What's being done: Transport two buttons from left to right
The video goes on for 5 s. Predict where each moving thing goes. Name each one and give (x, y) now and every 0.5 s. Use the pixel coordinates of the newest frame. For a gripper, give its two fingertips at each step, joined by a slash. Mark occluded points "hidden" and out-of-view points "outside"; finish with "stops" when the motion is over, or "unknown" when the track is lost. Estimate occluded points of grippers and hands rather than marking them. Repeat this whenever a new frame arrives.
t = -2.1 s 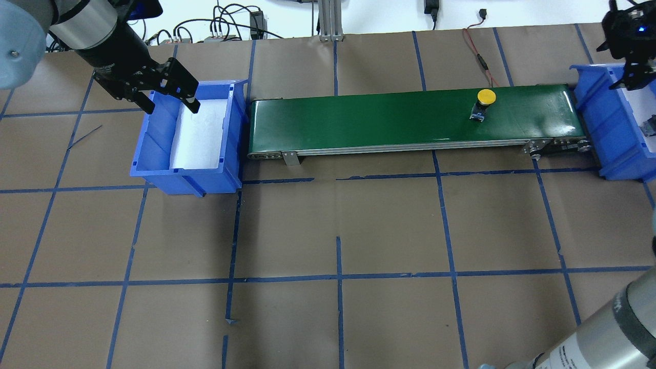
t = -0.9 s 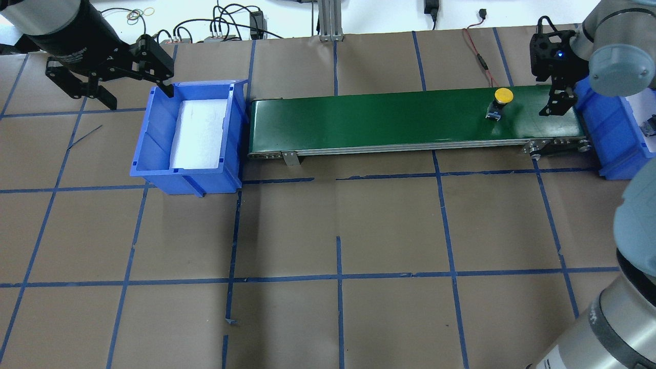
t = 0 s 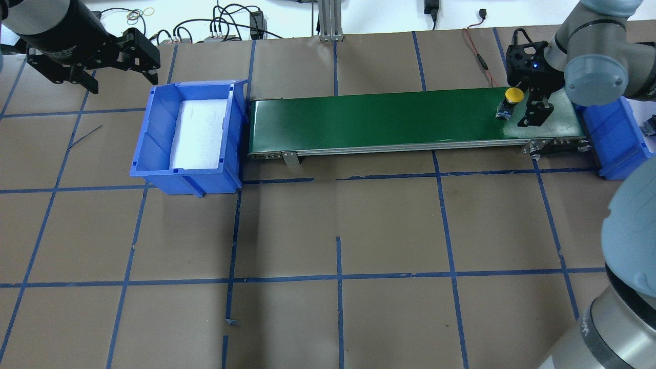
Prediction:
yellow-capped push button: (509, 104) (515, 104) (520, 104) (531, 98) (574, 81) (641, 80) (648, 101) (645, 114) (645, 120) stops
robot's left gripper: (99, 88)/(154, 80) (102, 89)/(156, 81) (85, 96)/(141, 88) (77, 104)/(135, 98) (79, 110)/(136, 104) stops
robot's right gripper: (523, 124)/(520, 93) (522, 127)/(519, 96) (522, 124)/(520, 95) (524, 117)/(522, 102) (569, 91)/(566, 75) (649, 89)/(643, 72) (647, 115)/(639, 100) (636, 129)/(628, 114) (629, 136)/(621, 121) (640, 140)/(624, 110) outside/(655, 93)

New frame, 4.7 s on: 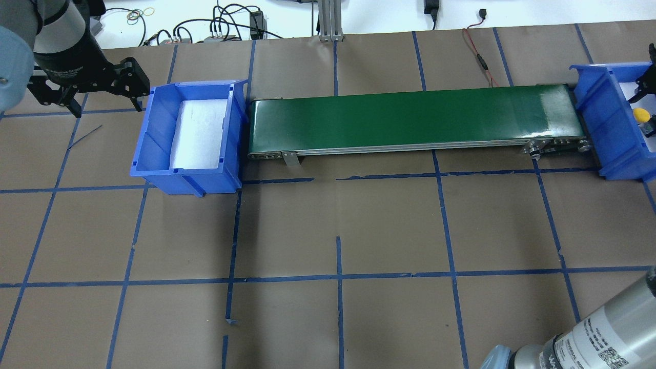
robot's right gripper: (650, 135)/(633, 104) outside outside outside (557, 97)/(582, 58) (488, 96)/(529, 67) (474, 87)/(526, 71) (465, 82)/(518, 72) (466, 83)/(519, 73) (467, 84)/(520, 74) (476, 87)/(528, 76)

